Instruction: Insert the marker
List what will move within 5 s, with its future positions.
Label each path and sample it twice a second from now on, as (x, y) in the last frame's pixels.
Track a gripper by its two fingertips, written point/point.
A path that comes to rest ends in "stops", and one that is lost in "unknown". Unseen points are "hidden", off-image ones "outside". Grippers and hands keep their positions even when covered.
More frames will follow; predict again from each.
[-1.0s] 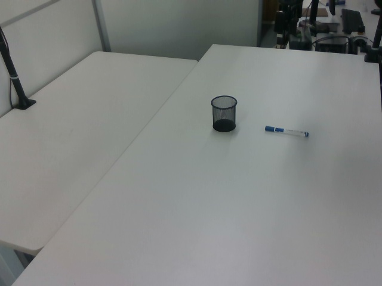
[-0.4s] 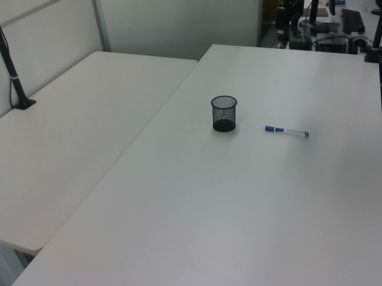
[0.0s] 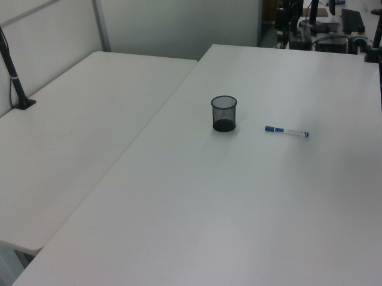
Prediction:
blue and white marker: (286, 132) (286, 132) (286, 132) (286, 132) (286, 132) (286, 132) (286, 132) (286, 132) (286, 132) (287, 124) (286, 97)
gripper: (293, 32)/(281, 42) (293, 32)/(281, 41) (292, 32)/(281, 42) (291, 33)/(280, 42) (289, 36)/(279, 46) (284, 52)/(278, 63) (278, 90)/(273, 102) (279, 116)/(276, 127) (274, 130)/(273, 135) (273, 130)/(272, 132) (277, 92)/(276, 94)

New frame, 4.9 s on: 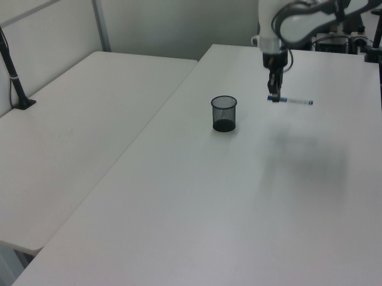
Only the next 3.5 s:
blue and white marker: (290, 101) (267, 83) (233, 75) (213, 83) (214, 93) (219, 104) (220, 108) (220, 108)
gripper: (277, 101)/(276, 103) (266, 77)/(265, 79) (222, 67)/(219, 69) (202, 71)/(200, 73) (205, 89)/(203, 91) (214, 81)/(207, 87) (236, 72)/(222, 81) (279, 51)/(266, 60)

